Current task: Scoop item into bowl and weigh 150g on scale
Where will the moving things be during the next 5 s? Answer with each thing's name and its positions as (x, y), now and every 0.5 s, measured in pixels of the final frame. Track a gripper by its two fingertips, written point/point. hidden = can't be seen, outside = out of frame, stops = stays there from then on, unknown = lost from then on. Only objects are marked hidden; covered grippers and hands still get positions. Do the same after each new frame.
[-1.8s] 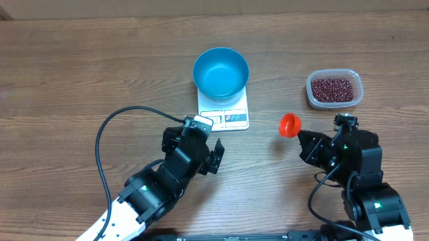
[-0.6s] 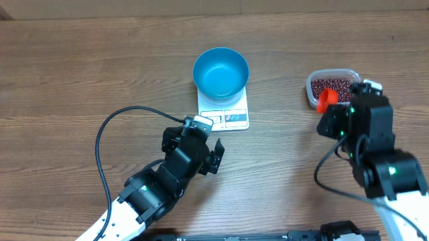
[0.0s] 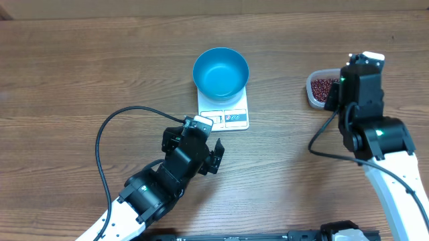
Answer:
orange measuring scoop: hidden hidden hidden (349, 83) (349, 85) (347, 86) (344, 86) (342, 87) (341, 89) stops
robot's right gripper: (350, 86)/(350, 86) (348, 89)/(348, 89) (356, 90)/(356, 90) (351, 87)/(351, 87) (350, 90)/(350, 90) (353, 91)/(353, 91) (343, 94)/(343, 94) (340, 95)/(340, 95) (336, 98)/(336, 98) stops

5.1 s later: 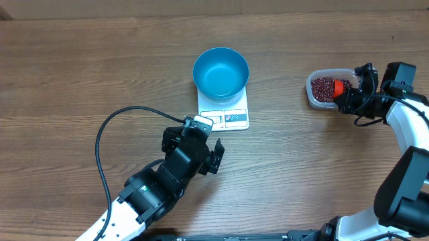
orange measuring scoop: (339, 90) (339, 91) (339, 91) (339, 90) (337, 90) (338, 88) (341, 84) (343, 80) (341, 73) (321, 69) (287, 66)
robot's right gripper: (336, 101)/(336, 101) (341, 102)/(341, 102) (344, 101)/(344, 101) (341, 103)/(341, 103) (339, 101)/(339, 101) (341, 99)/(341, 99) (353, 98)/(353, 98) (351, 94)/(351, 94) (351, 88)/(351, 88) (334, 85)/(334, 85) (302, 79)/(302, 79)

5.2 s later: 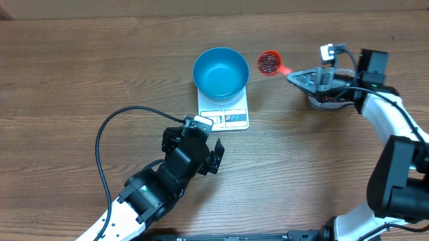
orange measuring scoop: (273, 64) (238, 68) (232, 68) (232, 68) (230, 69) (231, 65) (247, 55) (296, 44) (339, 73) (336, 87) (336, 89)
robot's right gripper: (286, 78)/(286, 78) (252, 80)/(252, 80) (246, 79)/(246, 79) (248, 80)/(248, 80) (248, 78)/(248, 78) (248, 76)/(248, 76) (262, 60)/(262, 60) (305, 69)/(305, 69) (346, 92)/(346, 92) (339, 100)/(339, 100) (333, 101)/(336, 101)

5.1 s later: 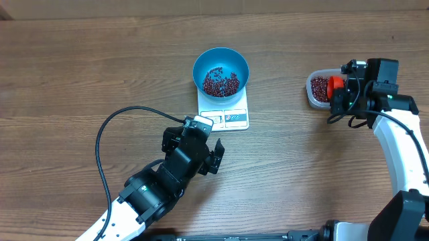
robot's right gripper: (333, 100)/(337, 100) (335, 99)/(335, 99) (331, 97)/(340, 97) (335, 97)/(336, 97) (340, 95)/(340, 95) (347, 97)/(347, 97) (342, 101)/(342, 101) (342, 101)/(342, 101) (339, 102)/(339, 102) (330, 102)/(330, 102) (336, 103)/(336, 103)

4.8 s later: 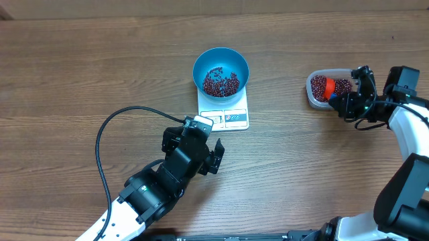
orange measuring scoop: (330, 90) (329, 91) (332, 90) (336, 87) (341, 82) (339, 75) (320, 67) (271, 65) (238, 63) (233, 62) (230, 62)
robot's right gripper: (333, 102)/(333, 102) (336, 103)/(336, 103) (343, 102)/(343, 102) (345, 100)/(345, 100) (358, 98)/(358, 98) (357, 92)/(357, 92) (337, 85)/(337, 85) (287, 74)/(287, 74) (255, 76)/(255, 76) stops

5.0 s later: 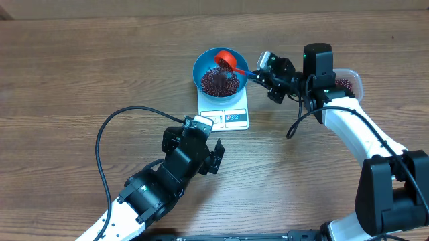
orange measuring scoop: (230, 62) (230, 56) (243, 51) (297, 53) (347, 73) (340, 94) (335, 94) (331, 94) (329, 94) (325, 94) (323, 93)
robot's right gripper: (252, 75)/(252, 75) (253, 68)/(253, 68) (261, 65)/(261, 65) (311, 62)/(311, 62) (356, 92)/(356, 92) (344, 106)/(344, 106) (336, 105)/(336, 105) (333, 105)/(333, 105) (331, 103)/(331, 103) (326, 105)/(326, 105) (323, 104)/(323, 104)

